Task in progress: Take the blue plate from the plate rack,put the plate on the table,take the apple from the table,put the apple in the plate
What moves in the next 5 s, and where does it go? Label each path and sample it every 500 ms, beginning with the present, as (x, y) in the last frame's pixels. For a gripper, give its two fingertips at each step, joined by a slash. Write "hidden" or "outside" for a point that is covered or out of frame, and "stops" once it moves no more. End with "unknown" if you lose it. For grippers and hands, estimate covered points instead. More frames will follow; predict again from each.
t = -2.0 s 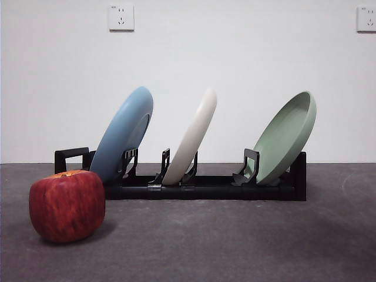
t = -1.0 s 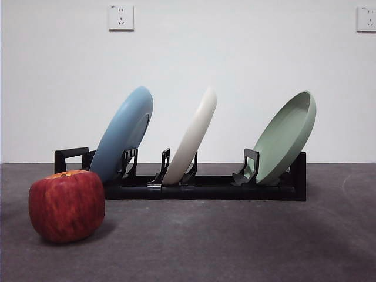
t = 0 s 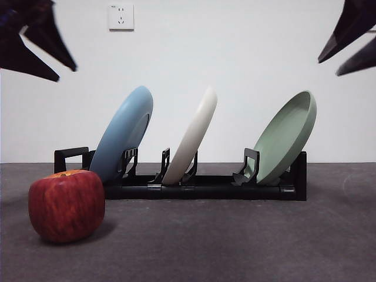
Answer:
blue plate: (122, 135) (122, 135) (126, 126) (155, 60) (181, 37) (234, 143) (220, 214) (226, 233) stops
left gripper: (75, 70)/(58, 80) (141, 73)/(119, 86) (152, 93)/(138, 96) (174, 28)/(160, 29) outside (293, 136)/(280, 126) (277, 230)/(260, 212) (305, 253)/(258, 214) outside outside outside
right gripper: (319, 62)/(337, 75) (314, 57)/(341, 76) (314, 57)/(341, 76) (317, 56)/(344, 75) (333, 49)/(361, 67) (356, 28)/(375, 46) outside outside (249, 0)/(280, 37) (140, 0)/(195, 47) (51, 92)/(124, 113)

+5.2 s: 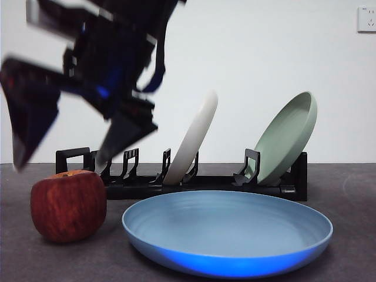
red apple: (67, 206) (69, 203) (151, 44) (224, 107) (226, 184) (230, 201) (228, 203) stops
right gripper: (19, 170)/(98, 165) (30, 237)/(94, 213) (113, 65)/(168, 67) (191, 135)/(243, 123) (194, 213)/(248, 192) (193, 227)/(254, 206) (184, 187)/(242, 177) outside outside (306, 53)/(309, 59) (309, 104)/(313, 111)

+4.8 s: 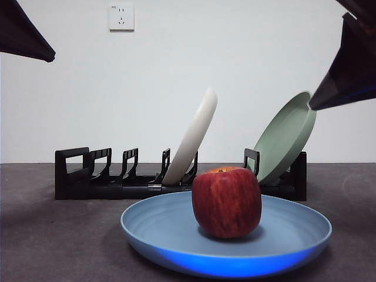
left gripper: (55, 53)/(52, 61) (46, 45)/(42, 53) outside outside outside outside outside outside outside outside outside

